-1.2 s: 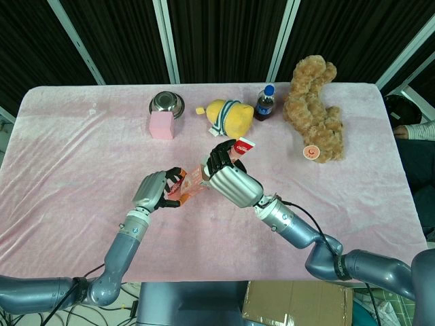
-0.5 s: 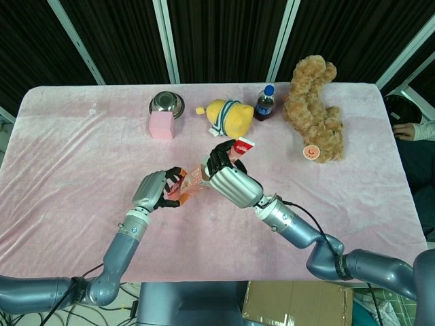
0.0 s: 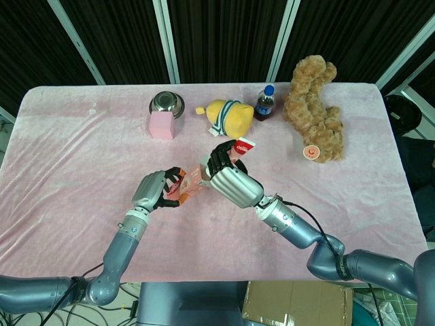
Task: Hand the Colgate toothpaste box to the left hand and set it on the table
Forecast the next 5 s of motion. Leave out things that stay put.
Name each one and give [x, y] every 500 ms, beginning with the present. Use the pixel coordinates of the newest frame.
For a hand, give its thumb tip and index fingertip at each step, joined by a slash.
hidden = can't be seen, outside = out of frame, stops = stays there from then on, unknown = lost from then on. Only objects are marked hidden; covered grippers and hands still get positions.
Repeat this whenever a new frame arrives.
pink Colgate toothpaste box: [189, 183] [192, 183] [195, 183] [194, 181] [194, 178] [195, 174] [192, 166] [180, 171] [166, 185] [166, 198] [166, 198]
Colgate toothpaste tube: [232, 156] [231, 156] [230, 156] [230, 156] [220, 159] [218, 160] hidden hidden hidden hidden hidden
left robot hand: [188, 195]/[185, 174] [191, 195]/[188, 174] [195, 196]/[193, 175] [194, 192]/[192, 171] [198, 189]/[194, 167] [199, 185]/[193, 163] [192, 178]/[187, 156] [176, 183]/[175, 162] [157, 195]/[160, 170] [150, 209]/[155, 167] [134, 216]/[136, 171]
right robot hand: [235, 160]/[222, 152] [235, 160]/[222, 152] [235, 159]/[222, 152] [234, 160]/[220, 152] [227, 159]/[199, 151] [231, 153]/[187, 145] [241, 138]/[203, 126] [249, 133]/[217, 117] [250, 135]/[223, 122] [265, 145]/[243, 130] [316, 183]/[304, 152]
human hand on the left: outside [425, 148]/[422, 151] [417, 155]/[409, 149] [415, 156]/[409, 150] stops

